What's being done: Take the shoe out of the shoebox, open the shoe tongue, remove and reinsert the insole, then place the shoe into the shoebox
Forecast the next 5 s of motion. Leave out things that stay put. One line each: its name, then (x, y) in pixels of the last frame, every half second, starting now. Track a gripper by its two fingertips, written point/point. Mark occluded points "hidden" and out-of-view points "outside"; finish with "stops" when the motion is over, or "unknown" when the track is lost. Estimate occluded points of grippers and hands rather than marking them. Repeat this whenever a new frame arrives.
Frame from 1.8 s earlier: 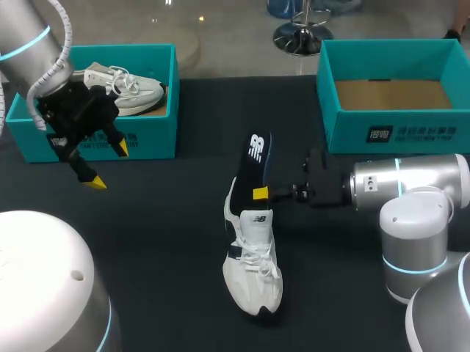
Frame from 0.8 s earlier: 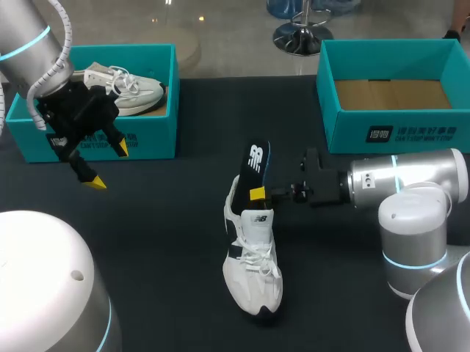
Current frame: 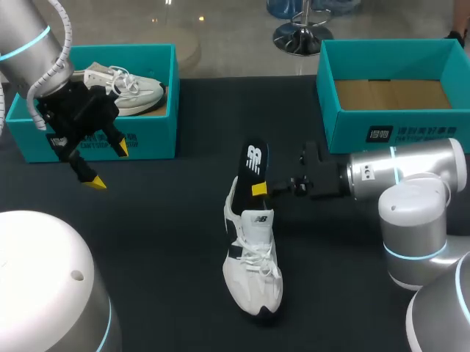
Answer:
black insole: (250, 204) (250, 216) (250, 217) (250, 218) (250, 223) (250, 235) (250, 237) (250, 237) (250, 245) (250, 251) (250, 252)
robot's right gripper: (252, 192)/(253, 192) (250, 204)/(251, 204) (250, 207)/(253, 208) (254, 194)/(257, 195) (255, 193)/(255, 193) (251, 212)/(251, 212) (254, 208)/(256, 209) (253, 198)/(255, 199) (255, 204)/(255, 204) (255, 218)/(256, 218) (254, 202)/(261, 205)

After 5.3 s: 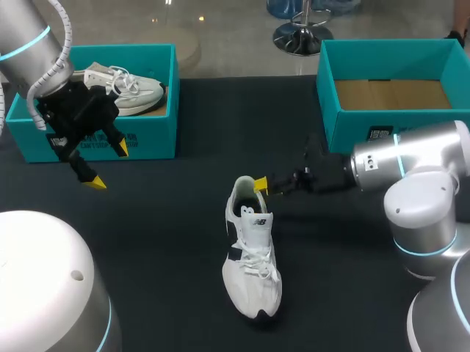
robot's right gripper: (254, 188)/(265, 191) (258, 179)/(278, 186) (257, 177)/(284, 187) (256, 176)/(290, 184) (244, 178)/(280, 184) (252, 180)/(261, 179) (255, 187)/(255, 187) (250, 210)/(250, 210) (245, 230)/(245, 230) (243, 233)/(243, 233) (248, 221)/(248, 221)

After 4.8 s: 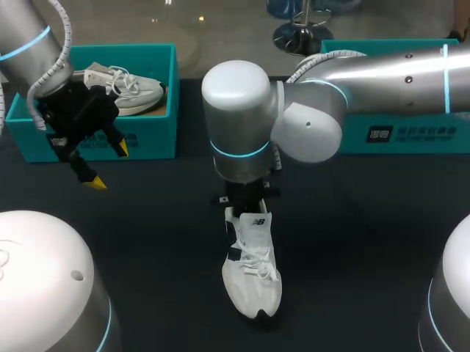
robot's right gripper: (246, 223)/(246, 223) (247, 227)/(247, 227) (247, 226)/(247, 226) (252, 215)/(252, 215) (253, 226)/(253, 226) (247, 223)/(247, 223) (250, 224)/(252, 224) (242, 226)/(258, 225) (232, 226)/(269, 225) (231, 226)/(269, 224) (230, 220)/(269, 216)

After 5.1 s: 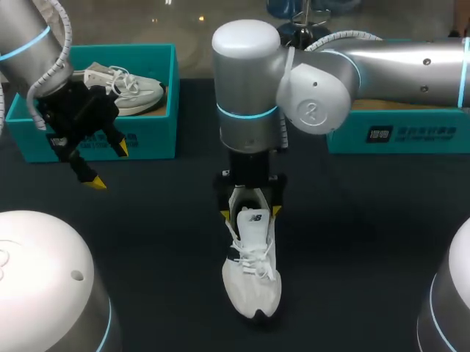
robot's right gripper: (230, 218)/(269, 215) (232, 217)/(273, 213) (240, 206)/(283, 202) (241, 220)/(284, 218) (254, 239)/(265, 239) (257, 235)/(257, 235) (254, 235)/(254, 235) (249, 221)/(249, 221) (242, 202)/(244, 200) (230, 212)/(249, 188) (232, 213)/(250, 181)

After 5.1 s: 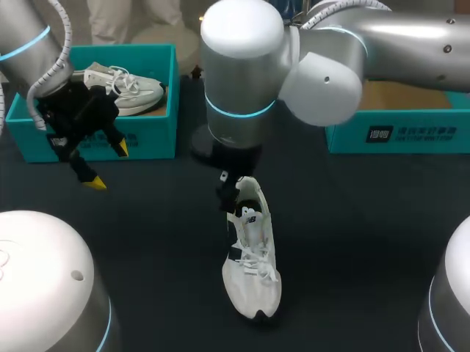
white sneaker: (251, 252) (251, 252) (251, 252) (251, 252) (251, 252) (251, 252) (251, 252) (267, 249) (277, 247) (272, 222) (274, 182)
black insole: (250, 252) (250, 252) (250, 252) (250, 252) (250, 252) (250, 252) (251, 252) (266, 250) (276, 248) (272, 224) (274, 184)
robot's right gripper: (231, 212)/(245, 178) (248, 211)/(249, 176) (243, 206)/(245, 172) (247, 196)/(249, 162) (251, 197)/(251, 164) (250, 202)/(250, 171) (251, 203)/(252, 174) (253, 191)/(253, 185) (251, 189)/(251, 186) (251, 161)/(252, 159) (262, 113)/(262, 110)

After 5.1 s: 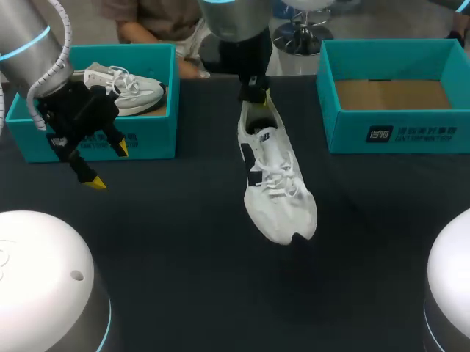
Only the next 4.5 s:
white sneaker: (275, 173) (274, 144) (270, 142) (276, 136) (305, 105) (359, 78) (377, 73) (377, 73) (379, 73) (391, 75)
black insole: (275, 175) (273, 147) (270, 145) (276, 139) (304, 109) (358, 82) (377, 77) (376, 77) (378, 77) (391, 78)
robot's right gripper: (263, 104)/(264, 101) (261, 72)/(262, 69) (259, 71)/(260, 68) (259, 71)/(260, 68) (299, 37)/(300, 34) (363, 18)/(365, 15) (384, 13)/(386, 11) (384, 13)/(385, 11) (384, 13)/(385, 11) (406, 17)/(407, 15)

